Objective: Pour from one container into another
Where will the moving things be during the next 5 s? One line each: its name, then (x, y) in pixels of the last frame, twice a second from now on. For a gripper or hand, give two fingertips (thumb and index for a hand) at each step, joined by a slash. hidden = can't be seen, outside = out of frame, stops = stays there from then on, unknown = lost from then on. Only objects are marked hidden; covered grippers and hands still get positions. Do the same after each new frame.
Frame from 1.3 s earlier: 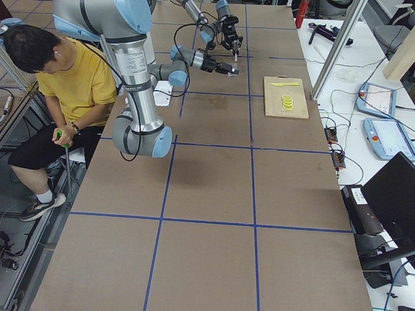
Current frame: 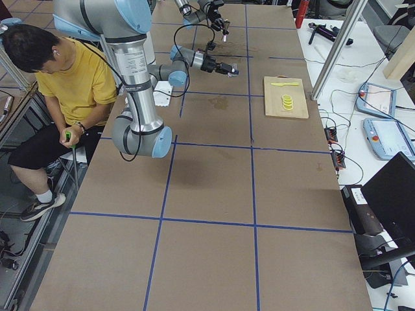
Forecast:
steel jigger: (224, 33) (224, 33) (224, 32) (224, 32) (223, 36) (221, 39) (219, 42) (219, 43) stops
robot's left gripper: (225, 38)/(223, 39) (218, 41)/(216, 42) (223, 35)/(222, 36) (224, 36)/(223, 38) (222, 40)/(221, 42) (221, 44)/(219, 46) (220, 46)/(219, 47) (220, 46)/(218, 48) (219, 48)/(217, 50) stops

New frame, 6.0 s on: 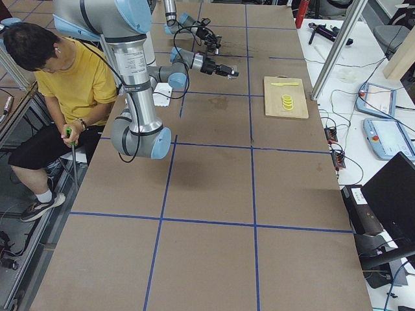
robot's left gripper: (218, 50)/(216, 51) (218, 50)/(216, 52) (218, 51)/(216, 52) (218, 51)/(216, 52) (218, 51)/(216, 52) (218, 51)/(216, 52) (217, 51)/(216, 52) (218, 50)/(215, 53) (218, 47)/(213, 52) (220, 42)/(214, 47) (221, 38)/(215, 42)

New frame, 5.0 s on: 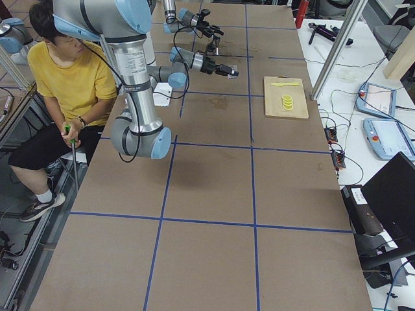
small clear glass: (232, 72) (232, 72) (232, 72) (232, 72) (232, 73) (232, 73) (232, 74) (233, 74) (233, 82) (233, 92) (232, 103)
robot's left gripper: (221, 38)/(215, 42) (224, 31)/(217, 35) (240, 22)/(232, 28) (260, 4)/(253, 15) outside outside outside/(245, 6) (242, 5)/(242, 9) (242, 4)/(242, 8) (236, 4)/(236, 8) (236, 4)/(236, 8)
robot's right gripper: (236, 76)/(238, 75) (236, 76)/(238, 75) (236, 76)/(238, 75) (236, 76)/(238, 75) (236, 77)/(238, 76) (236, 78)/(238, 76) (236, 78)/(238, 76) (236, 77)/(238, 77) (237, 84)/(239, 85) (237, 91)/(239, 94) (236, 102)/(238, 106)

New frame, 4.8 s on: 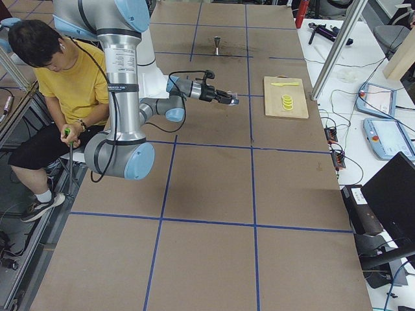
small clear glass: (233, 98) (230, 112) (226, 125) (222, 139) (218, 144) (216, 145) stops
robot's right gripper: (236, 99)/(238, 102) (235, 112)/(236, 117) (231, 125)/(231, 131) (227, 139)/(226, 147) (223, 142)/(223, 150) (221, 144)/(221, 151) (220, 144)/(220, 151) (220, 144)/(220, 151) (220, 143)/(220, 151) (218, 140)/(218, 153) (219, 138)/(219, 152)

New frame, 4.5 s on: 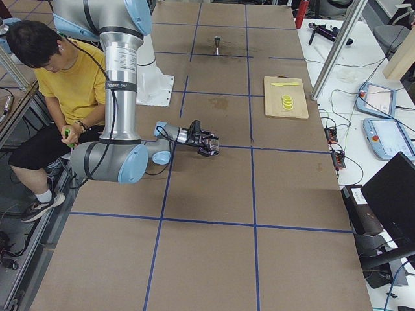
green-handled reacher stick: (76, 164) (75, 164) (75, 164) (74, 164) (66, 162) (58, 160) hidden hidden hidden hidden hidden
hand on the left: (66, 133)/(69, 141) (66, 133)/(69, 141) (67, 133)/(69, 142) (66, 133)/(68, 142) (61, 130)/(62, 138) (55, 126)/(55, 134) outside outside outside outside outside
hand on the right: (64, 129)/(62, 139) (65, 129)/(63, 139) (65, 128)/(63, 139) (65, 128)/(63, 138) (60, 125)/(57, 135) (55, 123)/(52, 133) outside outside outside (59, 124)/(57, 133) (59, 124)/(57, 133)
robot's right gripper: (218, 140)/(218, 153) (219, 138)/(219, 151) (221, 135)/(221, 148) (225, 126)/(225, 139) (244, 133)/(246, 146) (260, 159)/(266, 174) (258, 183)/(268, 201) (241, 209)/(247, 230) (233, 202)/(234, 225) (231, 199)/(231, 222) (235, 195)/(237, 218)

